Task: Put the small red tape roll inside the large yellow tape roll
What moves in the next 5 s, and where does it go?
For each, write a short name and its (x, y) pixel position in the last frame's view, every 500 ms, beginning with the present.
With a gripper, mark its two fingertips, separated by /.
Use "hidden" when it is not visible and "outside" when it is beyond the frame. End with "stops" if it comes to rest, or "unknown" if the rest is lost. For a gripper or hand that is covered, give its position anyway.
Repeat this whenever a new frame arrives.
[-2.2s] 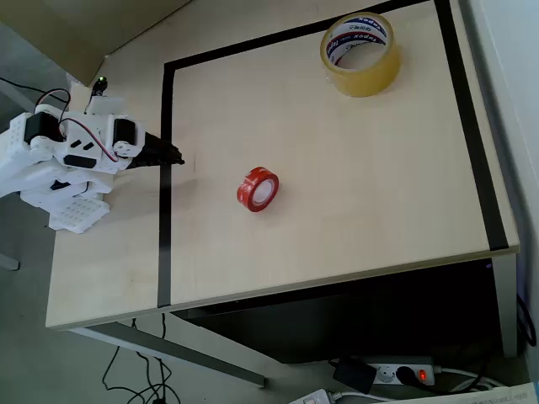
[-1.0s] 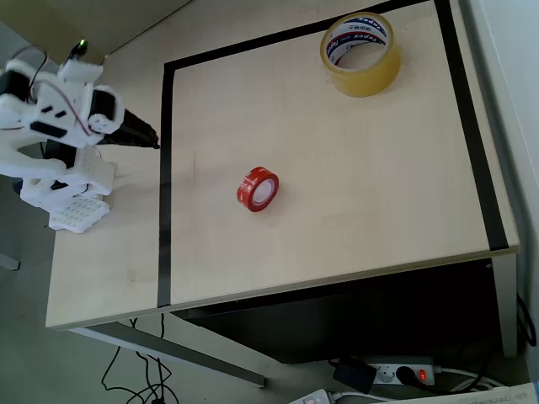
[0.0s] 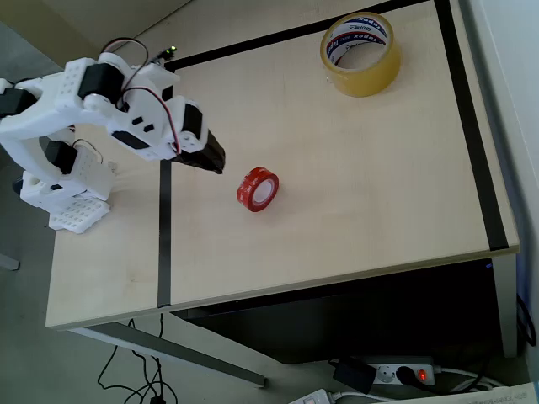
gripper: (222, 169)/(222, 169) (254, 183)/(254, 183) (268, 193)/(268, 193) (265, 177)/(265, 177) (240, 161)/(240, 161) (264, 161)/(264, 161) (277, 172)/(277, 172) (274, 175)/(274, 175) (278, 174)/(278, 174) (269, 149)/(269, 149) (234, 151)/(234, 151)

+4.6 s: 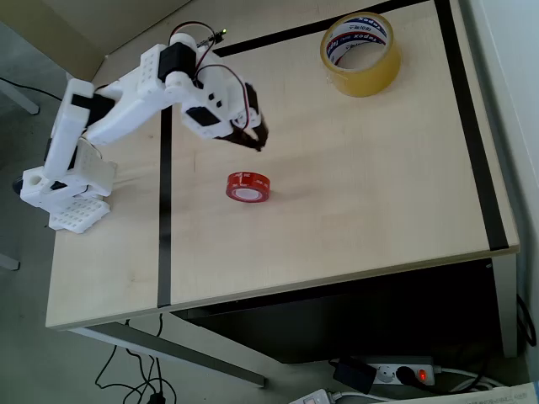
small red tape roll: (248, 187) (248, 187) (248, 187) (248, 187) (256, 185) (264, 184) (277, 175) (292, 158) (292, 155) (291, 155) (302, 139)
gripper: (262, 148)/(262, 148) (232, 151)/(232, 151) (227, 165)/(227, 165) (226, 175)/(226, 175) (225, 191)/(225, 191) (245, 187)/(245, 187) (264, 186)/(264, 186) (287, 165)/(287, 165) (266, 166)/(266, 166) (270, 159)/(270, 159) (291, 129)/(291, 129)

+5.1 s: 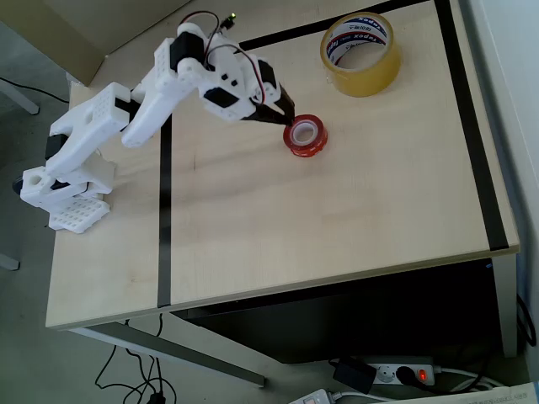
small red tape roll: (305, 136) (305, 136) (305, 136) (305, 136) (295, 137) (298, 97) (313, 35) (325, 6) (336, 20) (350, 46) (357, 61)
gripper: (293, 123)/(293, 123) (288, 143)/(290, 142) (266, 141)/(299, 128) (269, 155)/(308, 141) (270, 155)/(277, 152) (291, 111)/(297, 106) (314, 47)/(318, 40) (336, 32)/(338, 24) (339, 44)/(342, 35) (341, 52)/(347, 36) (329, 65)/(336, 52)

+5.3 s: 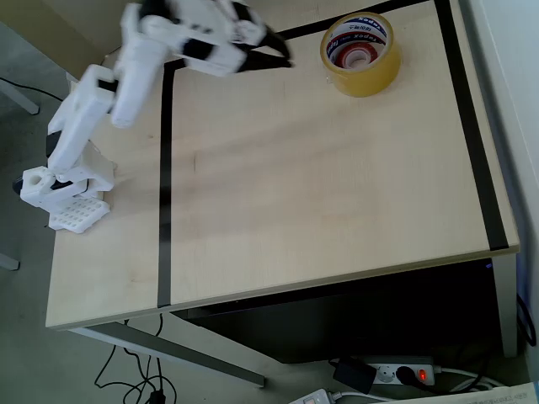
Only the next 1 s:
gripper: (289, 61)/(289, 61) (152, 55)/(152, 55) (160, 141)/(160, 141)

